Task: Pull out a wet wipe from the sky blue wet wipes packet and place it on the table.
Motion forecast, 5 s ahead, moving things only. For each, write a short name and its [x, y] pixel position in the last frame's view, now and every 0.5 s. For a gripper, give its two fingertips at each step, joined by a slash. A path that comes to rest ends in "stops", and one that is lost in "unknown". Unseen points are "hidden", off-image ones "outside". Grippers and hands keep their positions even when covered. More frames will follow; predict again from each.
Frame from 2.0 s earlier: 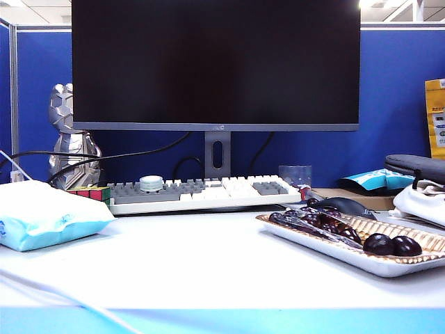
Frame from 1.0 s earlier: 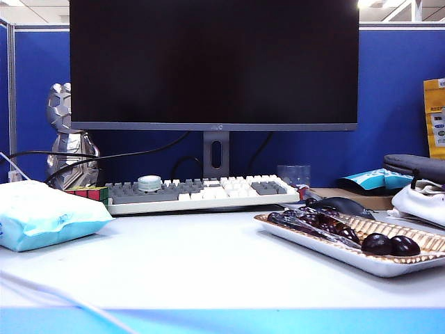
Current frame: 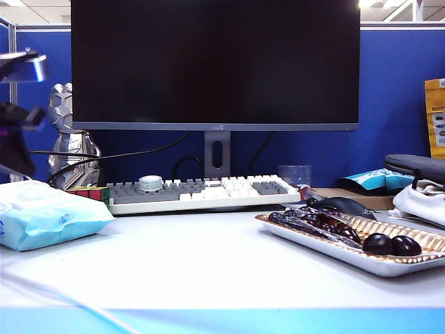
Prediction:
white wet wipe: [33, 193] [33, 193] [33, 193] [33, 193] [33, 193] [33, 193] [33, 193] [46, 124] [102, 80] [167, 108] [177, 159]
black robot gripper: [22, 176]/[33, 173] [30, 151]/[43, 148] [13, 173]/[68, 168] [21, 180]/[65, 177] [32, 185]/[63, 185] [30, 193]/[50, 191] [26, 201]/[31, 198] [45, 89]/[50, 87] [97, 31]/[101, 27] [158, 53]/[162, 48] [177, 111]/[182, 107]

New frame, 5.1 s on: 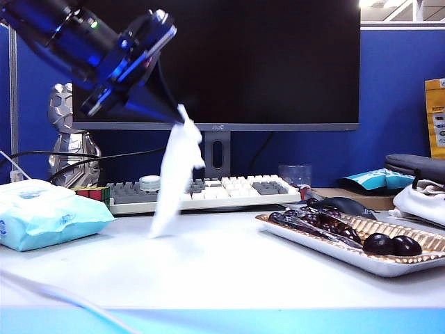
white wet wipe: [178, 170] [176, 196] [152, 235] stops
black robot gripper: [180, 124]/[185, 120] [165, 141]/[178, 133] [165, 115]/[191, 102] outside outside outside outside outside outside outside outside

